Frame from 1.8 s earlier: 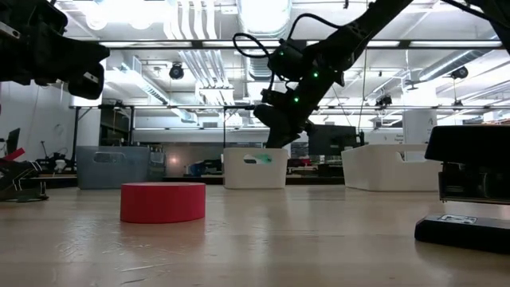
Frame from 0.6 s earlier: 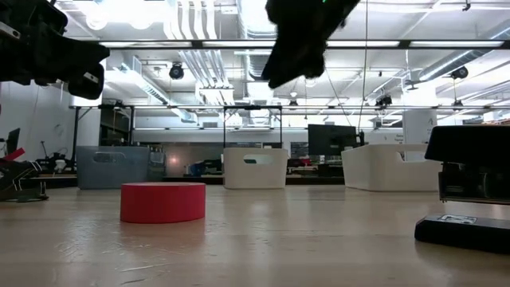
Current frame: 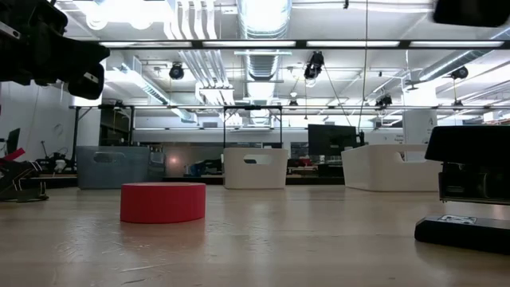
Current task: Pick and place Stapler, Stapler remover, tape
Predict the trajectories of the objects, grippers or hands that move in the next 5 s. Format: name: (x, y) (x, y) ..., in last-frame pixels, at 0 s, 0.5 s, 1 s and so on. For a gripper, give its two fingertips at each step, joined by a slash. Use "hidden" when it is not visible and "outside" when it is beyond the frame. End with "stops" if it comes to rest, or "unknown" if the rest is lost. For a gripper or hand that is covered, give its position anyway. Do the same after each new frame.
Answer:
black stapler: (482, 190) (482, 190) (482, 190) (482, 190) (483, 190) (462, 155) (384, 97) (292, 93) (244, 99) (234, 99) (228, 103)
robot's left gripper: (104, 61)/(103, 61) (104, 61)/(103, 61) (104, 61)/(103, 61) (104, 61)/(103, 61) (104, 61)/(103, 61) (104, 61)/(103, 61) (104, 61)/(103, 61) (105, 58)/(104, 58) (116, 49)/(115, 48) (141, 43)/(132, 24) (177, 53)/(171, 37)
robot's right gripper: outside/(479, 18) outside outside outside outside outside (453, 122)/(436, 131) (309, 120)/(307, 122) (262, 119)/(262, 120) (257, 122)/(256, 122) (240, 118)/(240, 118)

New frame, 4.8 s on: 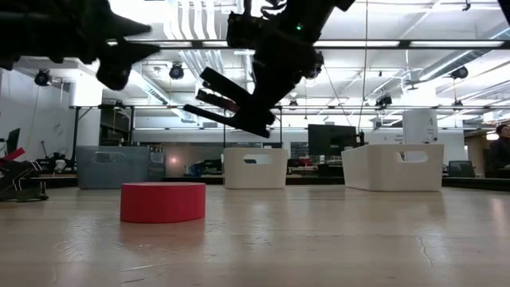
black stapler: (230, 104) (223, 101) (217, 97) (212, 93) (210, 92) (197, 105) (150, 103) (116, 130) (109, 157) (109, 165) (110, 167)
robot's left gripper: (160, 47)/(153, 30) (200, 51)/(197, 36) (209, 69)/(210, 60) (206, 69)/(206, 59) (210, 64)/(209, 56) (200, 76)/(200, 70) (150, 80)/(157, 79) (115, 97)/(125, 99) (115, 126)/(126, 127) (116, 136)/(128, 137) (145, 107)/(158, 104)
robot's right gripper: (248, 122)/(248, 122) (236, 116)/(236, 117) (237, 118)/(238, 119) (232, 112)/(233, 114) (229, 111)/(229, 113) (227, 111)/(228, 113) (242, 122)/(244, 123) (249, 127)/(251, 128) (253, 129)/(255, 131) (258, 137)/(260, 138) (307, 148)/(300, 150)

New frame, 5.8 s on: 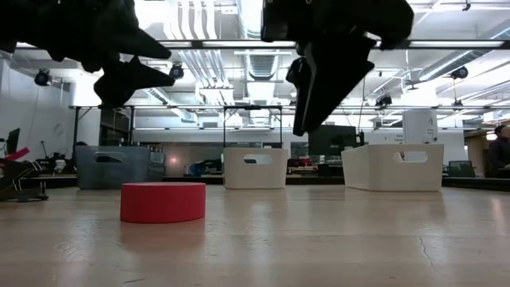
red tape roll: (163, 203) (163, 203) (163, 203) (177, 186) (196, 164) (219, 130) (257, 55) (268, 36) (276, 37) (284, 67) (297, 135)
robot's left gripper: (173, 75)/(170, 50) (193, 100)/(195, 80) (179, 130)/(180, 114) (176, 182)/(175, 175) (175, 193)/(174, 191) (222, 120)/(225, 119) (246, 45)/(250, 46) (255, 28)/(260, 29) (264, 32)/(269, 32) (267, 31)/(272, 31) (267, 22)/(278, 21)
robot's right gripper: (310, 131)/(300, 134) (316, 155)/(315, 155) (343, 79)/(343, 79) (356, 89)/(356, 89) (354, 85)/(354, 85) (331, 29)/(331, 30) (318, 6)/(314, 37) (296, 9)/(300, 47) (290, 19)/(295, 50) (289, 33)/(294, 53) (294, 64)/(296, 68)

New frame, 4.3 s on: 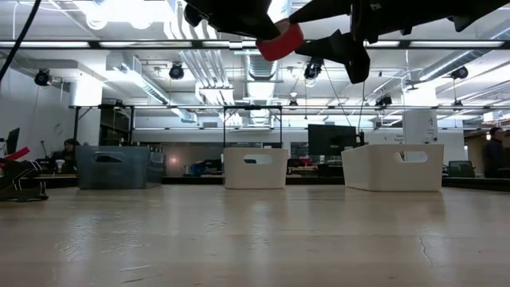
red tape roll: (279, 40) (292, 108) (305, 176) (308, 190) (310, 190) (327, 176) (353, 154) (368, 140) hidden hidden hidden
robot's left gripper: (266, 31)/(271, 31) (269, 24)/(277, 23) (256, 35)/(268, 36) (229, 57)/(238, 53) (205, 68)/(212, 61) (200, 73)/(206, 66) (198, 76)/(204, 70) (184, 99)/(183, 88) (50, 152)/(30, 141) outside outside
robot's right gripper: (288, 26)/(294, 53) (292, 54)/(295, 63) (301, 77)/(301, 78) (309, 142)/(315, 148) (308, 190)/(314, 189) (314, 175)/(315, 175) (352, 118)/(354, 117) (372, 148)/(374, 147) (379, 161)/(385, 158) (372, 139)/(386, 135) (366, 109)/(379, 110)

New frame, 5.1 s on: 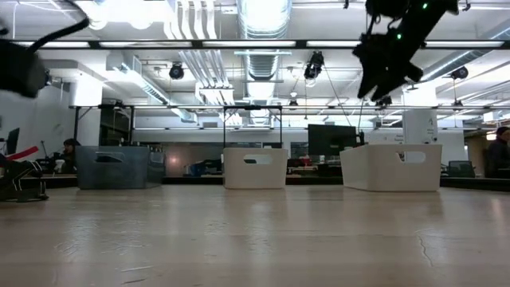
green tape roll: hidden (171, 4) hidden hidden hidden hidden (290, 6) (345, 82) (382, 139) (391, 159) (392, 165)
robot's left gripper: outside (152, 20)/(147, 10) outside outside outside outside outside (175, 54)/(177, 40) (164, 73)/(167, 62) (152, 86)/(154, 77) (76, 127)/(72, 125)
robot's right gripper: (360, 100)/(372, 102) (319, 24)/(320, 40) outside outside outside outside outside (357, 87)/(358, 87) (395, 141)/(398, 140) (385, 138)/(394, 136) (367, 109)/(377, 110)

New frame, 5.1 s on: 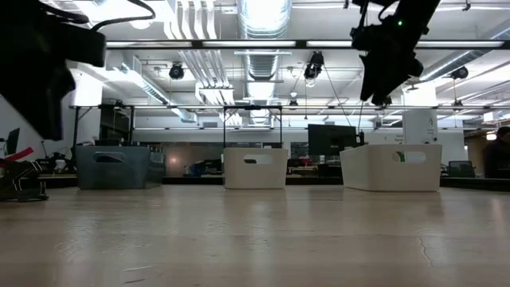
black staple remover: (21, 182) (21, 182) (25, 182) (76, 165) (144, 140) (219, 108) (241, 134) (249, 165) stops
robot's left gripper: (59, 130)/(51, 128) (25, 133)/(7, 131) (20, 164)/(7, 167) (56, 155)/(55, 156) (143, 120)/(143, 120) (212, 95)/(212, 95) (240, 130)/(240, 130) (239, 114)/(246, 108) (185, 73)/(190, 58) (94, 88)/(83, 57) (4, 160)/outside
robot's right gripper: (364, 102)/(374, 104) (362, 93)/(371, 97) (355, 88)/(364, 93) (351, 87)/(361, 92) (346, 87)/(355, 94) (345, 89)/(354, 95) (346, 91)/(354, 97) (349, 101)/(353, 103) (364, 60)/(364, 60) (412, 31)/(412, 31) (419, 44)/(419, 44)

